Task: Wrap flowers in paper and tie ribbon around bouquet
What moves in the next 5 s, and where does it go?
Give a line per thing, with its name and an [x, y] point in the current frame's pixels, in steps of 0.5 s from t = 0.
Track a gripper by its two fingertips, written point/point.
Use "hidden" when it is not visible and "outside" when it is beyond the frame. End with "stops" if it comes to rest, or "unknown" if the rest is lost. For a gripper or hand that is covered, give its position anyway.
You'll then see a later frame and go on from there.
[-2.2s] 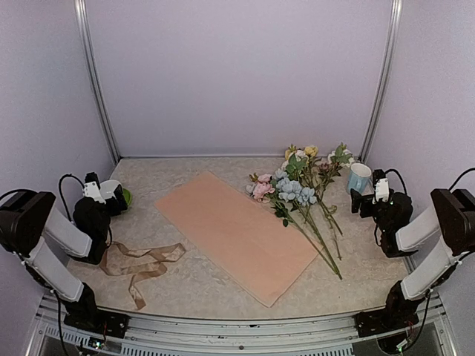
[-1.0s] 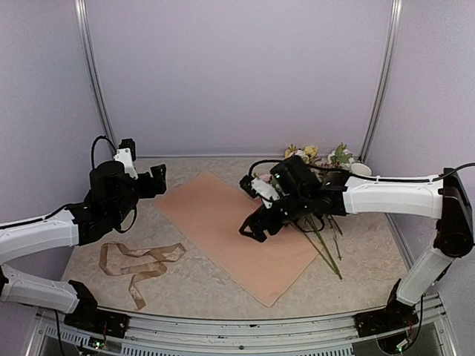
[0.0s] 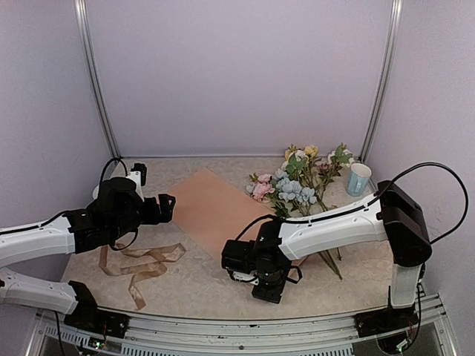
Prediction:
peach wrapping paper: [235, 230] [232, 224] [232, 223] [232, 223] [232, 223] [232, 222] [232, 222] [232, 222] [231, 223] [223, 231] [220, 227]
robot's left gripper: [146, 200]/[174, 200] [144, 196]/[173, 196] [144, 197]/[172, 197] [185, 216]/[203, 228] [226, 235]/[229, 263] [242, 245]/[239, 271] [252, 249]/[251, 257] [244, 253]/[244, 253] [241, 244]/[241, 244] [182, 157]/[205, 183] [149, 155]/[174, 163]
robot's right gripper: [269, 299]/[274, 284] [260, 273]/[260, 273] [258, 280]/[258, 280] [262, 270]/[262, 270] [266, 261]/[266, 261] [264, 251]/[264, 251] [261, 248]/[261, 248] [259, 261]/[270, 240] [252, 245]/[253, 244] [234, 200]/[234, 200] [269, 185]/[269, 185]

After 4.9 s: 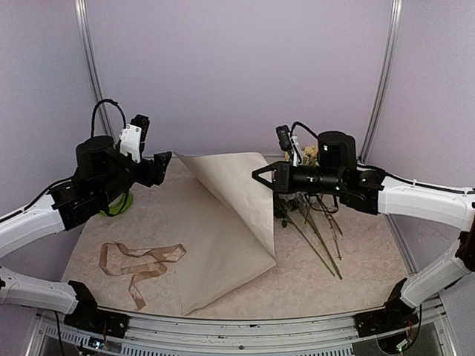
peach wrapping paper: [217, 226] [240, 235] [264, 217] [297, 214] [277, 227] [239, 243] [228, 243] [226, 241] [219, 245] stops
robot's left gripper: [145, 147]/[171, 155] [232, 229]/[246, 261] [196, 193]/[219, 219] [155, 159]/[184, 184] [162, 172]/[191, 189] [178, 207]/[202, 224] [173, 227]/[195, 242] [172, 229]/[194, 243] [170, 187]/[190, 193] [169, 213]/[188, 218] [170, 213]/[189, 219]
robot's right gripper: [254, 175]/[254, 175] [305, 220]/[305, 220] [280, 143]/[280, 143] [305, 117]/[305, 117] [303, 138]/[303, 138] [308, 174]/[308, 174] [293, 173]/[293, 173] [296, 163]/[320, 162] [302, 173]/[320, 170] [284, 219]/[304, 212] [297, 235]/[313, 237]

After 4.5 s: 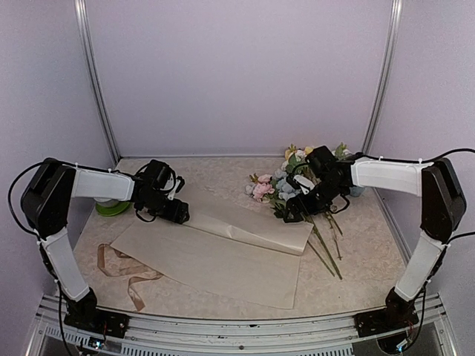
peach wrapping paper: [219, 245] [217, 241] [216, 238] [219, 229] [223, 221] [231, 225] [225, 230] [215, 231] [215, 231] [218, 232] [222, 233]
pink flower stem: [279, 208] [279, 208] [279, 208] [279, 208] [279, 208] [279, 208] [279, 208] [279, 208] [279, 208] [281, 195] [284, 174]
blue flower stem: [298, 205] [298, 205] [298, 205] [298, 205] [298, 205] [298, 205] [298, 205] [298, 205] [298, 205] [306, 180] [317, 142]
white flower stem: [306, 188] [306, 188] [306, 188] [306, 188] [306, 188] [306, 188] [306, 188] [306, 188] [306, 188] [315, 162] [329, 123]
robot's left gripper: [169, 213]/[189, 219] [170, 214]/[189, 219] [169, 212]/[189, 218] [160, 191]/[182, 192] [137, 222]/[157, 212] [164, 222]/[187, 224] [147, 215]/[171, 220] [138, 215]/[163, 222] [161, 203]/[185, 212] [179, 211]/[201, 225] [181, 213]/[204, 227]
robot's right gripper: [286, 220]/[305, 213] [296, 237]/[312, 239] [288, 225]/[288, 225] [287, 202]/[287, 202] [289, 205]/[289, 205] [286, 212]/[286, 212] [307, 224]/[313, 227] [318, 209]/[328, 211] [306, 223]/[318, 222] [319, 221]/[321, 221] [329, 177]/[330, 177]

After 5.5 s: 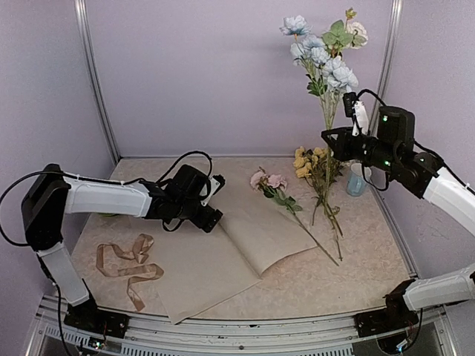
pink flower stem: [282, 200] [282, 200] [282, 200] [282, 200] [282, 200] [279, 169] [252, 130] [229, 112] [221, 122] [212, 147] [203, 172]
blue flower stem: [322, 83] [274, 77] [322, 176] [322, 202] stops
white flower stem: [338, 76] [288, 67] [335, 166] [324, 191] stops
robot's left gripper: [199, 201]/[220, 219] [249, 169]/[264, 188] [225, 189]/[244, 205] [214, 190]/[234, 205] [207, 189]/[227, 203] [206, 189]/[226, 203] [226, 181]/[244, 197] [239, 178]/[243, 182] [202, 182]/[203, 182] [206, 209]/[206, 209] [208, 215]/[209, 214]
robot's right gripper: [322, 134]/[323, 134] [276, 139]/[277, 138] [334, 203]/[335, 203] [322, 205]/[339, 201] [291, 221]/[300, 216] [302, 206]/[303, 206] [267, 146]/[267, 146] [227, 155]/[227, 155] [266, 178]/[287, 178] [295, 247]/[318, 243] [292, 245]/[318, 239]

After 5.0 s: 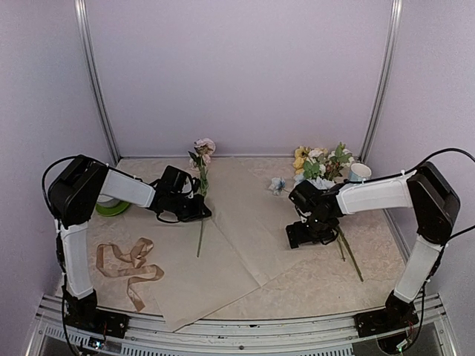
pink flower stem: [203, 174] [216, 185] stops
blue flower stem: [319, 202] [319, 202] [319, 202] [322, 201] [328, 182] [315, 127] [273, 75] [245, 74] [214, 136] [200, 176] [196, 182]
robot's left gripper: [209, 214]/[210, 214] [202, 211]/[215, 207] [189, 189]/[210, 187] [188, 187]/[209, 189] [188, 189]/[208, 190] [195, 187]/[215, 191] [249, 177]/[258, 191] [246, 183]/[246, 184] [200, 201]/[200, 200] [196, 225]/[201, 222] [196, 217]/[212, 215]
robot's right gripper: [294, 245]/[319, 239] [303, 247]/[329, 241] [334, 217]/[347, 216] [346, 243]/[354, 242] [348, 235]/[349, 235] [333, 180]/[334, 180] [242, 166]/[243, 166] [237, 163]/[237, 162] [267, 162]/[287, 160] [328, 214]/[345, 213] [344, 227]/[352, 226]

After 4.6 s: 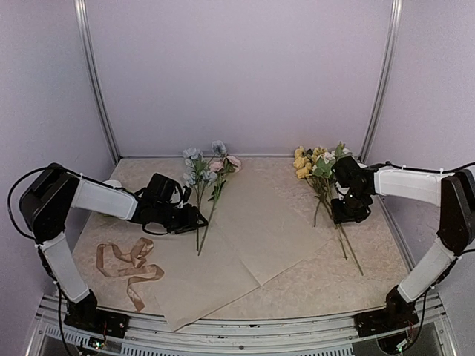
white flower stem: [330, 190] [330, 190] [337, 189] [343, 148] [303, 79] [266, 70] [244, 68] [231, 75] [217, 119] [206, 180] [205, 188]
robot's left gripper: [196, 227]/[206, 223] [197, 209]/[213, 207] [185, 201]/[202, 199] [184, 201]/[205, 201] [214, 189]/[232, 200] [239, 180]/[244, 187] [241, 188]/[244, 203] [247, 193]/[247, 194] [221, 210]/[221, 210] [212, 235]/[212, 235] [207, 236]/[215, 234]
robot's right gripper: [335, 220]/[348, 219] [345, 230]/[353, 229] [349, 233]/[349, 233] [357, 196]/[358, 196] [293, 159]/[293, 159] [238, 162]/[238, 161] [234, 163]/[234, 162] [228, 168]/[228, 167] [248, 163]/[264, 160] [261, 178]/[280, 177] [266, 181]/[286, 179]

